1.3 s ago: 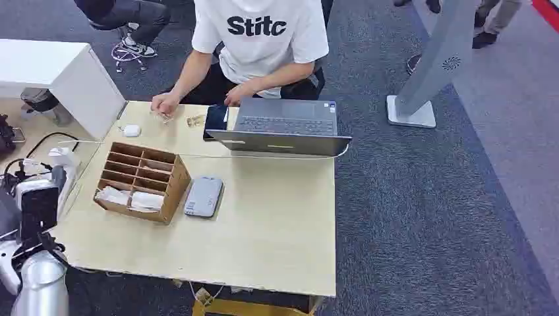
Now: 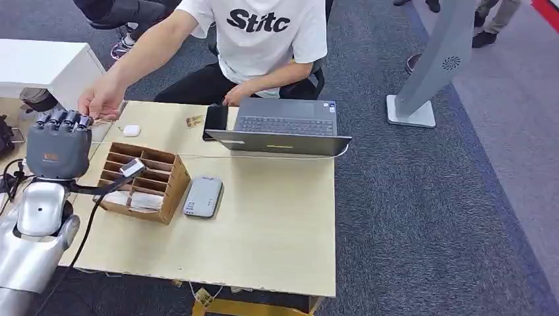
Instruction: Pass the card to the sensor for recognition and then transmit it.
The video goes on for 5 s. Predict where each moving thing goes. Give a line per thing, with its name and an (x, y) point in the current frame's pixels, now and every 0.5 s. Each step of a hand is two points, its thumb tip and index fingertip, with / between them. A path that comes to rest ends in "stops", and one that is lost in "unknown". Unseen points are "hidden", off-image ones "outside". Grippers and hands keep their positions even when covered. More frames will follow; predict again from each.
tan printed card: (96, 122) (121, 131) (170, 141) (194, 158) (193, 170) (193, 182) (194, 186) (196, 186) (190, 171) (173, 135) (155, 100)
robot hand: (87, 127)/(86, 120) (117, 135)/(119, 128) (164, 145)/(167, 138) (190, 162)/(195, 155) (190, 173)/(194, 166) (189, 185)/(193, 178) (190, 189)/(194, 182) (191, 188)/(196, 181) (185, 174)/(188, 165) (167, 140)/(167, 129) (149, 107)/(147, 93)
human hand on the left: (93, 116)/(85, 115) (135, 122)/(128, 126) (150, 123)/(144, 124) (149, 120)/(144, 125) (150, 120)/(145, 125) (150, 120)/(145, 125) (150, 120)/(145, 125) (150, 120)/(146, 125) (150, 116)/(146, 121) (148, 104)/(145, 110) (147, 92)/(145, 99)

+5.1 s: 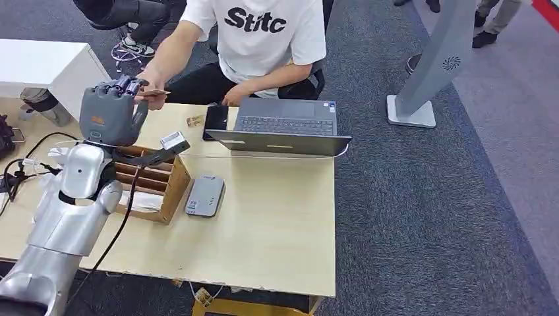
tan printed card: (152, 93) (190, 125) (194, 127) stops
white card: (147, 201) (147, 201) (147, 201) (147, 201) (147, 201) (147, 201) (147, 201) (146, 202) (145, 203) (149, 197) (144, 151)
robot hand: (145, 100)/(142, 86) (179, 151)/(172, 96) (153, 187)/(157, 155) (126, 223)/(131, 167) (128, 221)/(134, 166) (134, 222)/(137, 169) (137, 221)/(141, 177) (138, 215)/(141, 189) (137, 208)/(139, 200) (142, 197)/(144, 189) (133, 153)/(134, 145)
human hand on the left: (147, 90)/(145, 97) (181, 119)/(175, 125) (176, 117)/(169, 120) stops

